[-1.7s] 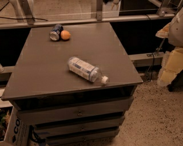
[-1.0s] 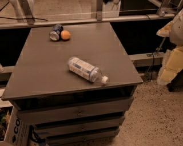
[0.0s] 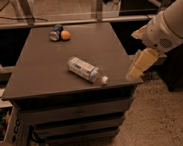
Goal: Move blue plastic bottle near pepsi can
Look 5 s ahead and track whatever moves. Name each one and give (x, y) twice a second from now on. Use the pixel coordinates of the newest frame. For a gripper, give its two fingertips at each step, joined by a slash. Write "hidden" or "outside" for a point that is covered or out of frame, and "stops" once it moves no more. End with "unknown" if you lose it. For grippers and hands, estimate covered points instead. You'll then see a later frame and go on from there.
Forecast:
clear plastic bottle with blue and white label: (87, 70) (87, 70) (87, 70) (87, 70) (87, 70) (86, 71) (84, 73) (81, 70) (79, 62) (77, 59) (76, 55)
robot gripper with yellow fingers: (130, 79)/(132, 35) (118, 82)/(122, 40) (107, 86)/(112, 44) (97, 90)/(103, 49) (90, 93)/(97, 54) (86, 92)/(93, 60) (83, 85)/(88, 68) (81, 80)/(86, 64) (79, 72)/(84, 56) (78, 68)/(82, 52) (77, 64)/(81, 49)

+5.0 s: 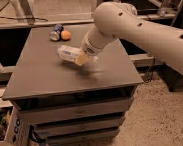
clear plastic bottle with blue and white label: (76, 55) (74, 51) (71, 47) (70, 43) (71, 40) (72, 40) (72, 41) stops
blue pepsi can: (56, 32) (56, 32) (56, 32) (56, 32) (56, 32) (53, 32) (49, 32) (52, 32) stops
orange fruit: (65, 35) (65, 35) (65, 35) (66, 35) (66, 34) (64, 32) stops
robot gripper with yellow fingers: (77, 64)/(81, 49) (74, 59)/(78, 45) (71, 54)/(75, 42) (70, 50)/(73, 38) (71, 46)/(74, 35) (72, 46)/(75, 35) (71, 48)/(75, 36) (71, 49)/(75, 36) (68, 52)/(75, 33) (67, 55)/(75, 29) (67, 53)/(75, 26)

